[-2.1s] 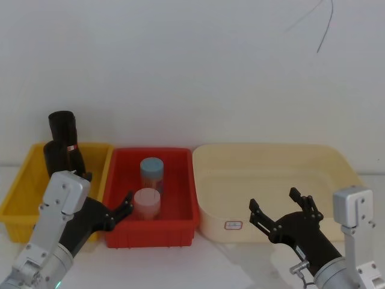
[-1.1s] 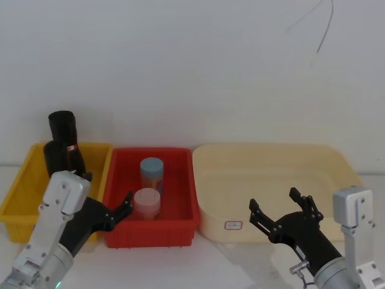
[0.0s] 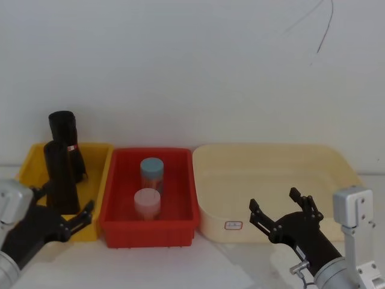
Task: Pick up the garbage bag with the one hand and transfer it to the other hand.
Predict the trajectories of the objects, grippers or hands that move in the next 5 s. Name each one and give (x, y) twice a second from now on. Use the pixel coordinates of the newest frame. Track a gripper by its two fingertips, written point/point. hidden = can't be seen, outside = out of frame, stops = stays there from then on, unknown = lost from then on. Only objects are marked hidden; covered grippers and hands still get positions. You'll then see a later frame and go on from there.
black garbage bag roll: (61, 178) (61, 178) (61, 178) (62, 178) (63, 178) (63, 178) (64, 175) (70, 136) (110, 98) (152, 121) (176, 127)
robot's left gripper: (55, 182)/(93, 203) (29, 175)/(67, 190) (24, 163)/(62, 175) (35, 157)/(72, 169) (45, 156)/(81, 167) (56, 157)/(77, 164) (60, 153)/(75, 158) (67, 113)/(81, 119) (102, 75)/(116, 82) (150, 98)/(162, 106) (175, 105)/(188, 113)
robot's right gripper: (253, 203)/(292, 191) (253, 203)/(292, 191) (253, 203)/(292, 191) (253, 203)/(292, 191) (253, 203)/(292, 191) (253, 203)/(292, 191) (251, 202)/(289, 189) (246, 179)/(282, 163) (252, 170)/(286, 150) (251, 180)/(283, 154) (239, 187)/(269, 159)

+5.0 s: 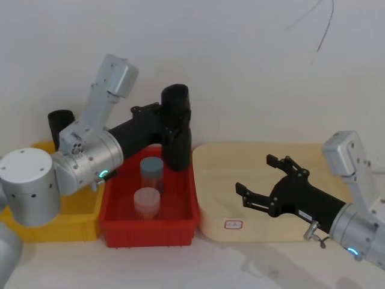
black garbage bag roll: (176, 127) (190, 132) (196, 134) (203, 135) (209, 138) (211, 139) (212, 140) (216, 141) (226, 144) (240, 154) (260, 176)
robot's left gripper: (175, 105)/(188, 113) (190, 109)/(203, 117) (197, 112)/(210, 119) (205, 112)/(217, 119) (211, 115)/(224, 121) (213, 116)/(226, 122) (214, 116)/(227, 123) (214, 116)/(229, 124) (205, 112)/(235, 128) (178, 108)/(211, 124) (147, 113)/(180, 128)
robot's right gripper: (239, 187)/(269, 159) (219, 181)/(247, 157) (199, 171)/(227, 150) (189, 163)/(217, 144) (187, 156)/(215, 138) (189, 156)/(217, 139) (192, 153)/(213, 141) (195, 152)/(211, 143) (204, 154)/(220, 145) (225, 163)/(241, 155) (247, 166)/(266, 157)

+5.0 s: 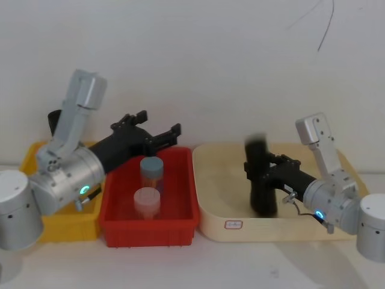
black garbage bag roll: (260, 176) (243, 187) stops
robot's left gripper: (147, 113)/(180, 128) (128, 117)/(161, 133) (120, 120)/(154, 134) (89, 132)/(124, 141) (61, 145)/(98, 150) (52, 149)/(89, 154) (50, 151)/(87, 155) stops
robot's right gripper: (247, 166)/(266, 157) (251, 167)/(280, 154) (250, 168)/(279, 154) (222, 177)/(249, 161) (207, 175)/(233, 154) (195, 170)/(218, 145) (176, 182)/(198, 157) (158, 192)/(180, 167) (143, 200)/(164, 175) (139, 205)/(159, 181) (141, 206)/(158, 187)

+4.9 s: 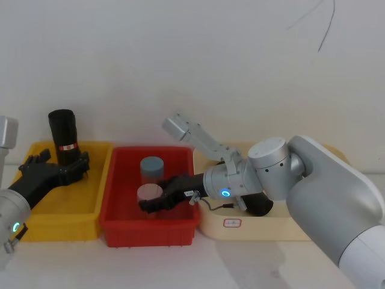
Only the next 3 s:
pink-lidded toothpick jar: (150, 203) (151, 199) (158, 172) (199, 132) (222, 182) (214, 190) (214, 190)
robot's right gripper: (140, 206)/(158, 186) (143, 202)/(156, 188) (150, 170)/(164, 156) (190, 129)/(206, 119) (226, 124)/(250, 112) (229, 124)/(256, 111) (218, 146)/(248, 135)

